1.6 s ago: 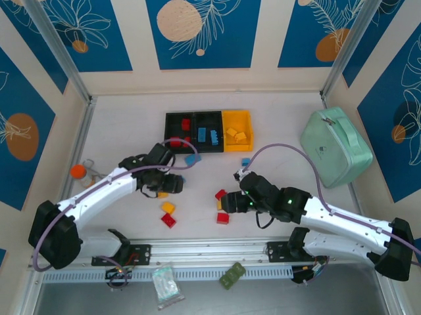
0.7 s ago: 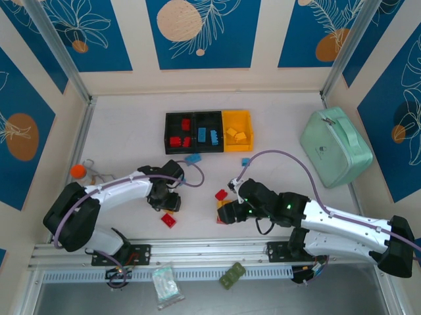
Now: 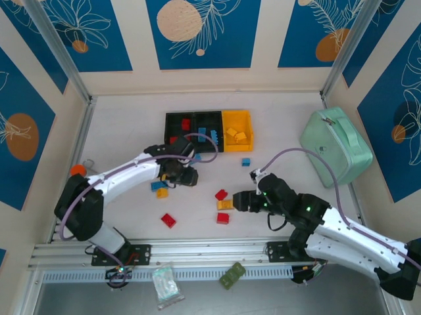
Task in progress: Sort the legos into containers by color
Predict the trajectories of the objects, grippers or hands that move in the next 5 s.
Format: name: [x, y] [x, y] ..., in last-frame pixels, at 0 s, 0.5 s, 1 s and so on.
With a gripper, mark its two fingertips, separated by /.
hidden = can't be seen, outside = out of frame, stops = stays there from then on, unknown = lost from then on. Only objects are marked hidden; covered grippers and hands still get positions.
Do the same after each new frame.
robot's left gripper: [184, 180]/[193, 182] [213, 154]/[221, 155] [230, 132]/[239, 133] [230, 132]/[240, 135] [228, 133]/[241, 136] [207, 151]/[220, 154] [181, 191]/[193, 191] [178, 196]/[190, 195] [178, 196]/[190, 195] [176, 195]/[188, 193] [172, 197]/[184, 195]
robot's right gripper: [235, 197]/[249, 195] [252, 186]/[266, 189] [257, 189]/[271, 192] [257, 191]/[271, 195] [257, 191]/[271, 195] [251, 186]/[266, 190] [242, 166]/[258, 168] [243, 159]/[255, 161] [241, 159]/[247, 159] [222, 142]/[228, 141] [205, 138]/[211, 137]

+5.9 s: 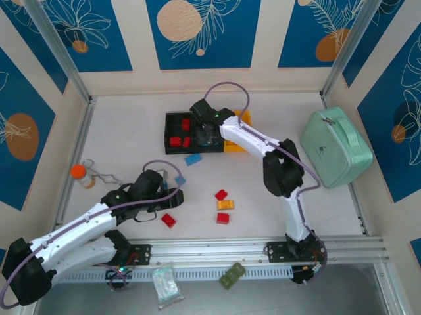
small red lego piece: [221, 195] [221, 195] [221, 195] [221, 195] hidden hidden hidden hidden hidden hidden [180, 132]
robot's left gripper: [169, 200]/[182, 197] [171, 202]/[183, 199] [173, 205]/[185, 203] [172, 208]/[184, 206] [172, 208]/[184, 206] [166, 208]/[178, 205] [162, 212]/[174, 207] [161, 213]/[173, 208] [161, 214]/[173, 208] [157, 208]/[170, 203] [151, 198]/[166, 193]
robot's right gripper: [204, 139]/[215, 137] [213, 153]/[227, 150] [218, 184]/[232, 176] [214, 198]/[227, 188] [217, 196]/[224, 191] [204, 176]/[211, 171] [180, 143]/[187, 140] [175, 130]/[182, 128] [172, 126]/[184, 123] [178, 131]/[189, 127] [203, 166]/[217, 162]

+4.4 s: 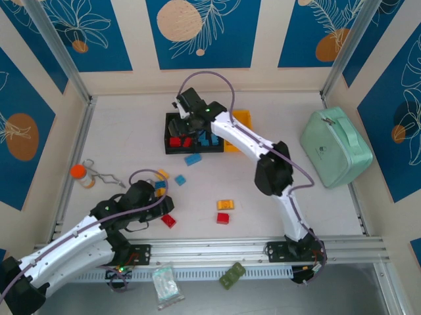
long blue lego brick: [159, 185] [159, 185] hidden [159, 185] [159, 185] hidden hidden hidden [209, 123] stops
robot's left gripper: [159, 210]/[171, 205] [152, 200]/[167, 195] [148, 191]/[169, 187] [150, 185]/[168, 182] [154, 182]/[165, 181] [155, 168]/[167, 166] [176, 148]/[188, 147] [197, 127]/[208, 126] [205, 120]/[215, 119] [202, 121]/[216, 120] [201, 118]/[216, 117]
robot's right gripper: [175, 131]/[186, 127] [199, 155]/[212, 151] [206, 199]/[218, 193] [206, 202]/[217, 196] [207, 199]/[218, 193] [210, 195]/[222, 190] [227, 189]/[239, 187] [233, 191]/[246, 190] [236, 192]/[249, 191] stops

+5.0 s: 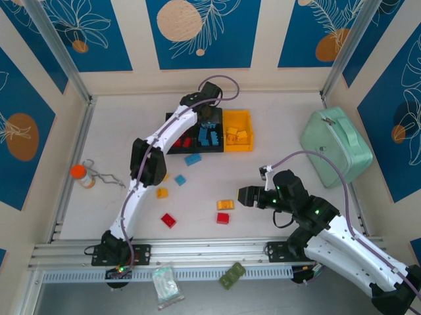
long yellow lego brick: [225, 205] [225, 205] [225, 205] [225, 205] [225, 205] hidden hidden hidden [232, 122] stops
robot's left gripper: [201, 119]/[216, 118] [194, 130]/[210, 130] [175, 173]/[191, 173] [169, 199]/[185, 197] [170, 200]/[185, 197] [172, 197]/[186, 193] [176, 189]/[191, 184] [175, 188]/[190, 184] [174, 190]/[188, 185] [174, 190]/[188, 185] [165, 192]/[180, 187]
robot's right gripper: [239, 192]/[251, 192] [239, 196]/[253, 197] [228, 197]/[248, 198] [218, 201]/[238, 199] [221, 204]/[235, 203] [216, 175]/[230, 174] [227, 138]/[240, 140] [229, 120]/[241, 123] [230, 118]/[242, 121] [229, 118]/[244, 121] [225, 117]/[240, 120]

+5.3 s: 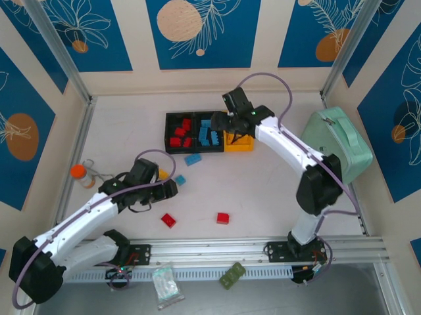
small yellow lego brick: hidden hidden hidden [162, 193] hidden hidden hidden [237, 133] [237, 141] stops
robot's left gripper: [157, 195]/[174, 190] [150, 196]/[168, 191] [155, 194]/[168, 192] [158, 193]/[166, 191] [173, 169]/[180, 168] [205, 153]/[212, 152] [228, 132]/[235, 132] [235, 129]/[241, 129] [234, 127]/[247, 127] [224, 129]/[237, 130] [193, 158]/[206, 159]
robot's right gripper: [218, 124]/[234, 126] [217, 171]/[232, 169] [219, 189]/[234, 187] [218, 190]/[232, 187] [227, 191]/[242, 190] [244, 195]/[258, 196] [253, 200]/[267, 202] [256, 201]/[270, 205] [257, 201]/[271, 204] [256, 201]/[270, 205] [241, 202]/[257, 204]

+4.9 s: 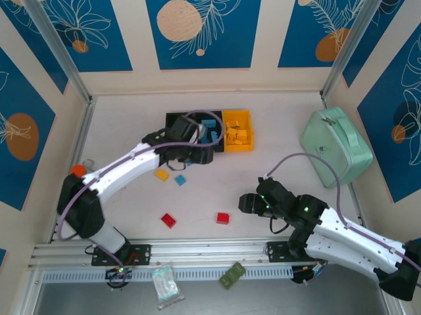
square red lego brick: [223, 218] [223, 218] [222, 217] [219, 210] [204, 177] [192, 151] [183, 137] [175, 125] [178, 137] stops
robot's left gripper: [196, 154]/[210, 156] [164, 186]/[178, 185] [158, 200]/[172, 197] [159, 201]/[172, 198] [156, 202]/[169, 198] [154, 205]/[167, 200] [154, 205]/[166, 199] [153, 207]/[166, 201] [153, 207]/[165, 201] [152, 207]/[166, 200] [155, 221]/[170, 213]
robot's right gripper: [243, 202]/[258, 204] [226, 211]/[245, 211] [217, 214]/[234, 214] [217, 210]/[226, 210] [205, 176]/[213, 176] [187, 143]/[195, 143] [172, 122]/[179, 124] [172, 120]/[182, 123] [172, 123]/[183, 125] [189, 145]/[202, 145] [215, 195]/[228, 192]

